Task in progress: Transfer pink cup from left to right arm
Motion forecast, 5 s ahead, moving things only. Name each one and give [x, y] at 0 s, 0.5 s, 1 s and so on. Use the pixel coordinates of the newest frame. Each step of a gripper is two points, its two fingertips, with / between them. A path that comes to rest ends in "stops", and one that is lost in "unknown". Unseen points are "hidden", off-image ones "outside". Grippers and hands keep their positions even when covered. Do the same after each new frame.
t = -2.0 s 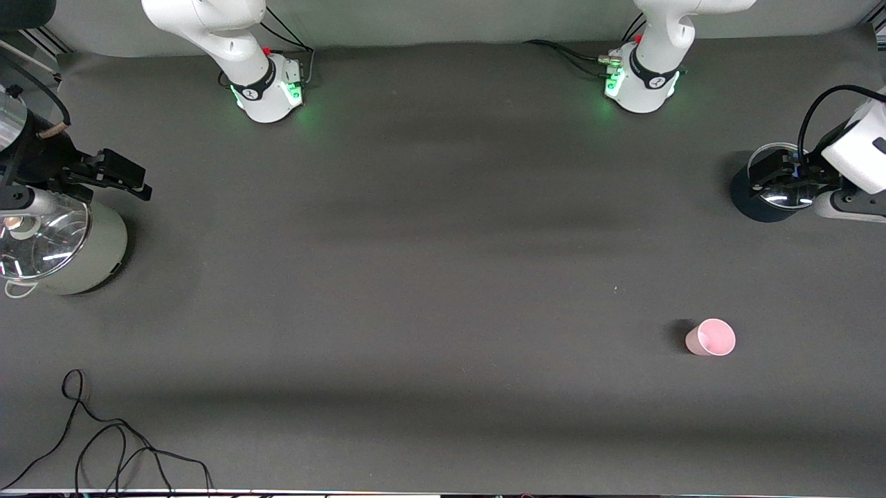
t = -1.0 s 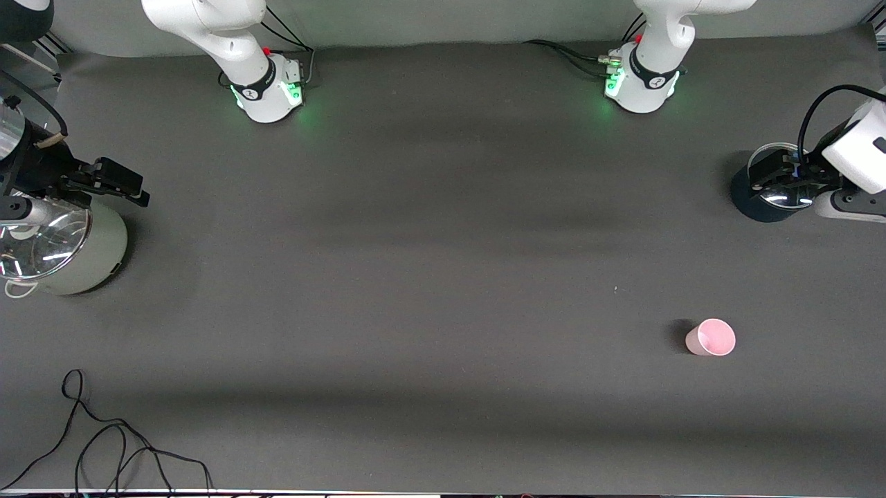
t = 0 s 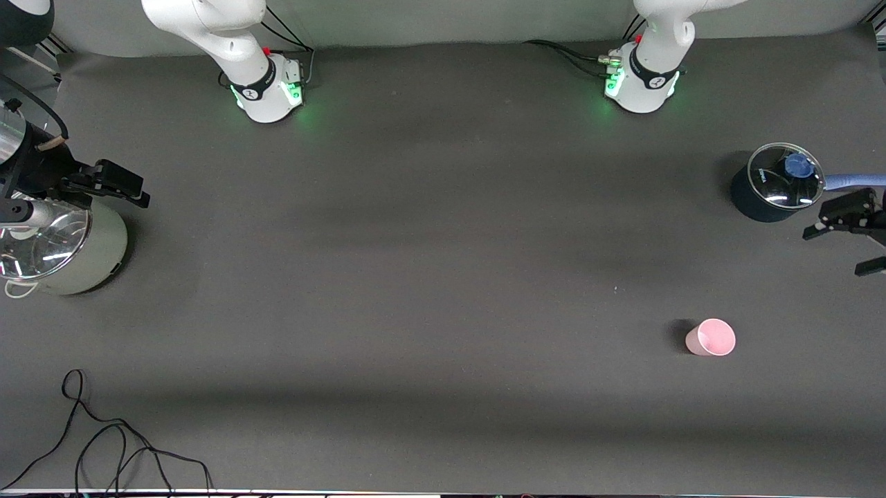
robot's left gripper: [806, 237]/[854, 271] [805, 270]/[833, 312] [773, 293]/[793, 334] [740, 306]/[761, 344] [725, 307]/[745, 343] [717, 311]/[737, 346] [709, 315]/[729, 350] [698, 321]/[718, 357] [687, 326]/[708, 361] [692, 329]/[714, 363] [696, 338]/[712, 362]

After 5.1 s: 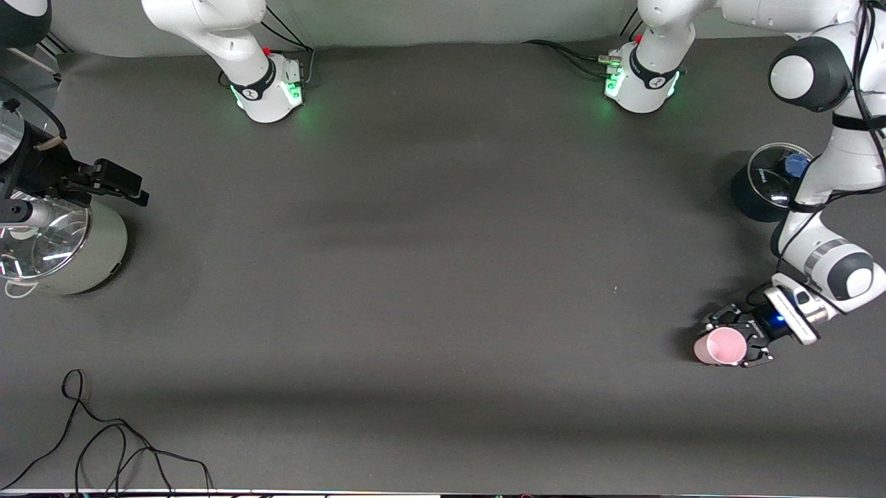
pink cup: [721, 346] [757, 354] [713, 340] [595, 276] [511, 219] [489, 208] [489, 218] stops
robot's left gripper: [700, 339]/[716, 364] [730, 342]/[749, 371] [683, 327]/[706, 358] [557, 271]/[584, 299] [483, 209]/[509, 237] [473, 207]/[498, 234] [471, 218]/[496, 245] stops
robot's right gripper: [91, 202]/[144, 201] [91, 202]/[144, 201] [103, 209]/[155, 207] [134, 213]/[179, 217] [206, 197]/[241, 217] [289, 178]/[314, 211] [356, 165]/[385, 197] [418, 167]/[459, 191] [430, 180]/[476, 196] [439, 200]/[484, 217] [446, 209]/[483, 223]

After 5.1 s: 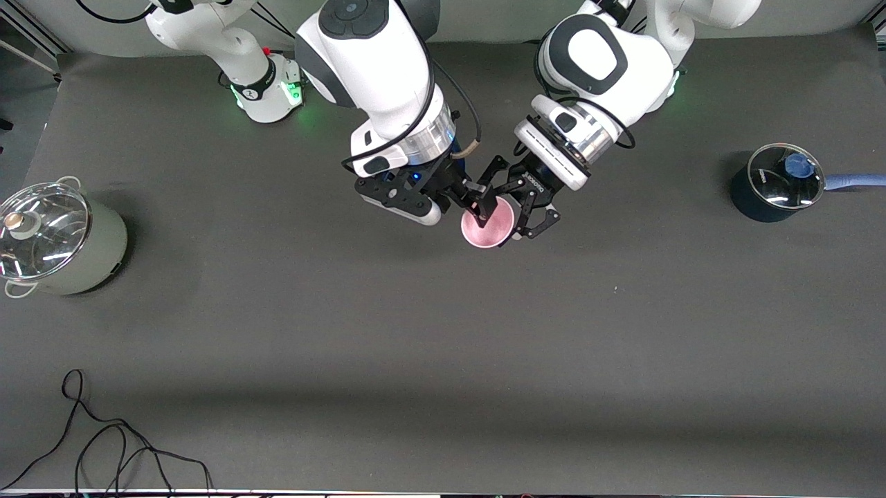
pink cup: [489, 221] [485, 221] [478, 221] [458, 227] [334, 226] [285, 246] [236, 268] [237, 273] [248, 275] stops
robot's left gripper: [472, 218]/[497, 245] [469, 217]/[494, 243] [470, 213]/[502, 247] [470, 211]/[507, 248] [531, 248]/[567, 289] [607, 243]/[631, 289] [678, 203]/[689, 247] [765, 158]/[779, 198] [779, 146]/[817, 170] [760, 150]/[815, 163] [758, 188]/[814, 198]
robot's right gripper: [447, 210]/[483, 224] [462, 219]/[472, 223] [463, 222]/[467, 223] [442, 227]/[447, 229] [318, 227]/[323, 228] [214, 245]/[219, 245] [209, 271]/[213, 271] [238, 276]/[241, 276] [240, 284]/[247, 283] [200, 267]/[235, 262] [117, 211]/[163, 204]

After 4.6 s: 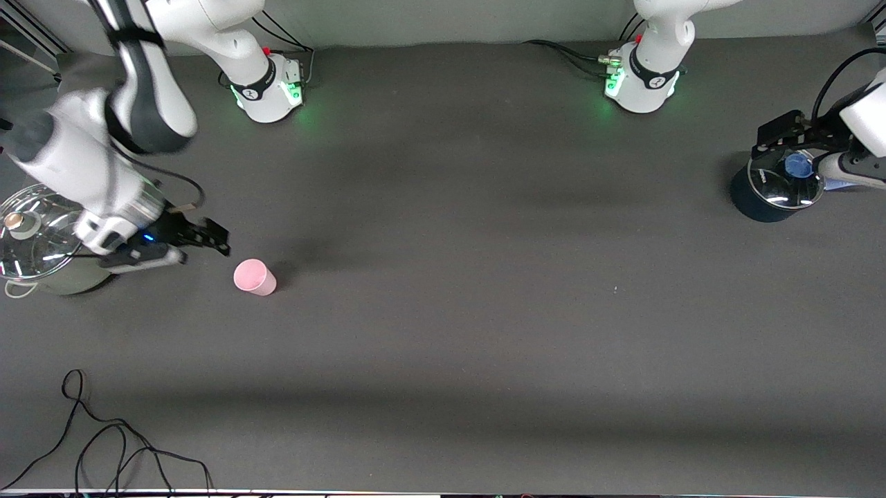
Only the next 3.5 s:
robot's left gripper: [756, 154]/[811, 166] [758, 194]/[814, 204] [761, 194]/[819, 201] [769, 180]/[829, 186] [775, 180]/[838, 186] [770, 194]/[832, 199] stops
robot's right gripper: [187, 259]/[226, 253] [108, 205]/[155, 198] [96, 202]/[143, 197] [96, 201]/[143, 196] [96, 200]/[149, 195] [84, 199]/[139, 195] stops

